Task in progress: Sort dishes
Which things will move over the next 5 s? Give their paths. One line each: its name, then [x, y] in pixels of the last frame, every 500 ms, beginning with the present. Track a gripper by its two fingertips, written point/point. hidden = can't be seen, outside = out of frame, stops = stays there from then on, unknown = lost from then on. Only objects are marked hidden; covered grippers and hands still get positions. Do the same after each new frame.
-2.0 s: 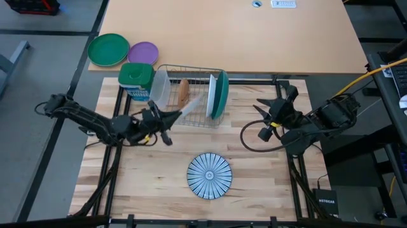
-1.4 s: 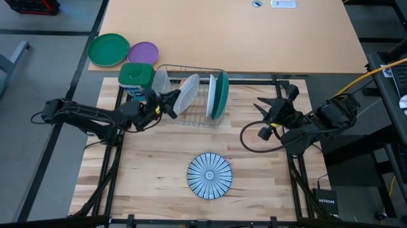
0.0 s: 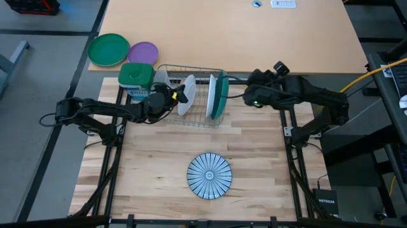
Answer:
robot's left gripper: [184, 85]/[184, 85] [187, 89]/[188, 89] [185, 89]/[189, 90] [185, 88]/[190, 91] [189, 97]/[193, 102] [195, 146]/[194, 153] [184, 175]/[180, 179] [192, 177]/[188, 180] [193, 176]/[189, 179] [193, 177]/[191, 179] [193, 183]/[193, 183]
robot's right gripper: [256, 76]/[260, 72] [248, 88]/[251, 84] [246, 91]/[249, 87] [246, 92]/[249, 89] [243, 101]/[246, 97] [236, 129]/[238, 125] [229, 150]/[231, 147] [230, 159]/[233, 158] [225, 163]/[228, 161] stops

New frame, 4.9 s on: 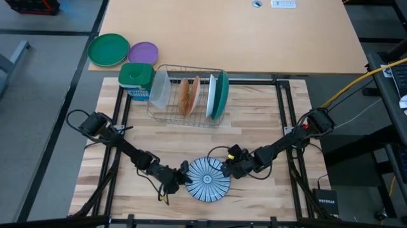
blue striped plate: [207, 179] [208, 171] [207, 155] [196, 113] [191, 92] [194, 91] [196, 90] [196, 91] [195, 95] [194, 99] [195, 100]
robot's left gripper: [192, 182]/[192, 182] [195, 182]/[195, 182] [196, 168]/[196, 168] [186, 125]/[186, 125] [186, 101]/[186, 101] [191, 97]/[191, 97] [193, 98]/[193, 98] [193, 96]/[193, 96] [192, 98]/[192, 98] stops
robot's right gripper: [223, 163]/[226, 162] [224, 155]/[226, 153] [238, 128]/[241, 125] [248, 115]/[251, 112] stops

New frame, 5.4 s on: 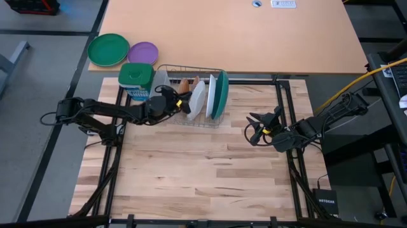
robot's left gripper: [191, 93]/[192, 93] [189, 88]/[190, 89] [175, 80]/[176, 81] [154, 106]/[154, 106] [156, 119]/[156, 119] [158, 128]/[158, 128] stops
robot's right gripper: [247, 117]/[250, 114] [247, 118]/[249, 115] [253, 116]/[256, 112] [263, 111]/[265, 109] [251, 128]/[253, 126] [248, 138]/[249, 135] [250, 154]/[249, 150] [256, 153]/[254, 149] stops

